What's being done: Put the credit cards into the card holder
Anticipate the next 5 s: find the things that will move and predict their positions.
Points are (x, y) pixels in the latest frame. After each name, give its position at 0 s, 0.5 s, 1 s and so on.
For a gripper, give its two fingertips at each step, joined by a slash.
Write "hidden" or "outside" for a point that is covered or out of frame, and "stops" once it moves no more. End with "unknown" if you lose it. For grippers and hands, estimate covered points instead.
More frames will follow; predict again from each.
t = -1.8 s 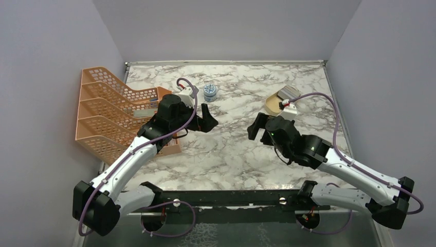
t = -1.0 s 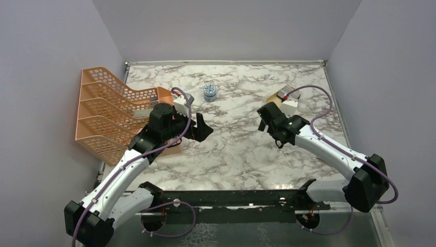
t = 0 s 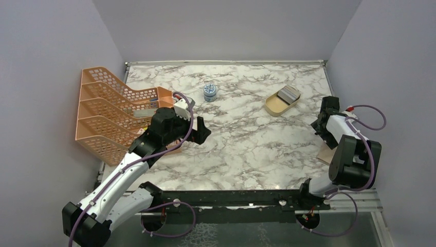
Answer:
tan card holder with blue sleeves: (328, 154) (328, 154) (324, 151) (306, 143) (273, 138) (253, 144) (256, 151) (258, 153) (254, 152) (245, 148) (242, 146)
robot's left gripper: (193, 124)/(210, 131) (192, 124)/(209, 131) (191, 123)/(209, 130) (190, 123)/(208, 130) (189, 122)/(206, 129) (188, 122)/(206, 129) (188, 123)/(206, 130) (192, 125)/(208, 131) (212, 136)/(222, 138) (222, 146)/(230, 146) (225, 150)/(232, 148)
robot's right gripper: (320, 132)/(332, 147) (322, 135)/(333, 151) (315, 133)/(327, 148) (297, 126)/(310, 138) (262, 124)/(276, 132) (241, 136)/(255, 140) (250, 145)/(258, 151) (258, 145)/(270, 150) (257, 152)/(271, 156) (246, 151)/(253, 154) (245, 157)/(250, 159)

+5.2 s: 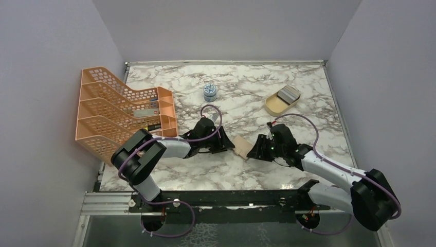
tan card holder with blue sleeves: (243, 147) (244, 146) (240, 143) (234, 142) (233, 142) (231, 147) (230, 154) stops
robot's left gripper: (228, 149)/(234, 146) (232, 143)/(232, 143) (234, 135)/(234, 135) (230, 134)/(230, 134) (228, 135)/(228, 135) (218, 132)/(226, 130) (216, 143)/(223, 143) (219, 147)/(223, 146) (218, 150)/(222, 148) (221, 150)/(224, 149) (221, 152)/(223, 152)
robot's right gripper: (248, 155)/(253, 157) (252, 156)/(259, 157) (242, 153)/(253, 151) (228, 152)/(240, 146) (234, 146)/(237, 146) (228, 159)/(230, 158) (231, 154)/(240, 152) (231, 154)/(238, 153) (228, 153)/(235, 153) stops

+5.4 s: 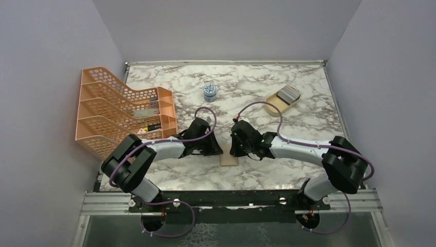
tan card holder with blue sleeves: (229, 155) (225, 154) (220, 154) (219, 154) (223, 154) (227, 154) (225, 155) (222, 156) (224, 156) (228, 154) (230, 154)
robot's left gripper: (219, 152)/(222, 151) (217, 146)/(224, 144) (208, 140)/(218, 137) (206, 140)/(215, 139) (209, 145)/(216, 144) (214, 149)/(220, 147) (215, 149)/(221, 148) (223, 148)/(227, 147) (234, 150)/(237, 149) (227, 146)/(233, 145) (217, 147)/(225, 146)
robot's right gripper: (231, 152)/(232, 152) (231, 148)/(232, 148) (224, 145)/(225, 145) (223, 144)/(224, 144) (244, 147)/(244, 147) (251, 153)/(251, 153) (255, 156)/(256, 156) (247, 150)/(252, 150) (232, 150)/(236, 150) (236, 155)/(239, 155) (242, 161)/(246, 161)

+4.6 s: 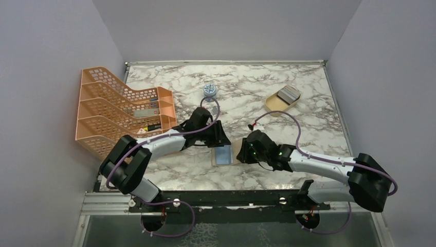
robot's left gripper: (225, 145)/(230, 143) (216, 148)/(225, 147) (217, 151)/(227, 150) (215, 151)/(225, 150) (211, 152)/(221, 151) (218, 152)/(222, 151) (221, 150)/(222, 149) stops
robot's right gripper: (237, 157)/(241, 157) (242, 161)/(246, 161) (242, 161)/(246, 161) (244, 161)/(247, 162) (244, 161)/(247, 162) (244, 161)/(247, 162) (240, 160)/(246, 160) (225, 155)/(235, 155) (223, 156)/(233, 156) stops

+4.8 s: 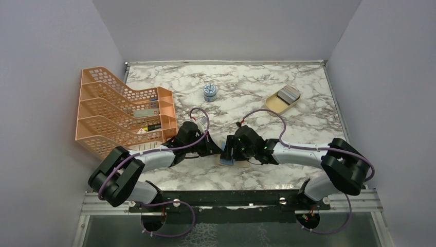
robot's right gripper: (222, 156)/(232, 156) (222, 156)/(232, 156) (223, 157)/(232, 157) (224, 157)/(234, 156) (228, 156)/(238, 156) (237, 156)/(248, 156) (245, 151)/(255, 151) (232, 152)/(236, 152) (237, 158)/(240, 158) (237, 158)/(240, 158) (240, 139)/(247, 138)

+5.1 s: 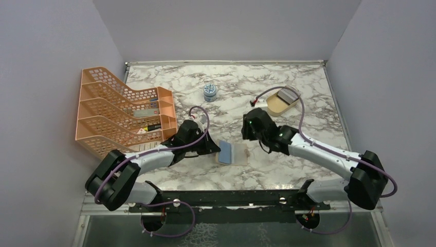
grey credit card with black stripe: (285, 97) hidden (285, 97) hidden hidden hidden hidden hidden hidden hidden (251, 128)
robot's left gripper: (220, 149)/(220, 149) (221, 145)/(221, 145) (222, 147)/(222, 147) (222, 147)/(222, 147) (222, 147)/(222, 147) (222, 148)/(222, 148) (222, 148)/(222, 148) (223, 148)/(223, 148) (223, 148)/(223, 148) (225, 145)/(225, 145) (226, 143)/(226, 143)
robot's right gripper: (243, 130)/(250, 129) (264, 100)/(275, 99) (274, 85)/(282, 83) (279, 93)/(288, 88) (281, 94)/(290, 89) (286, 95)/(292, 91) (287, 93)/(291, 91) (288, 91)/(290, 90) (284, 94)/(285, 94) (281, 98)/(282, 98) (258, 119)/(258, 119)

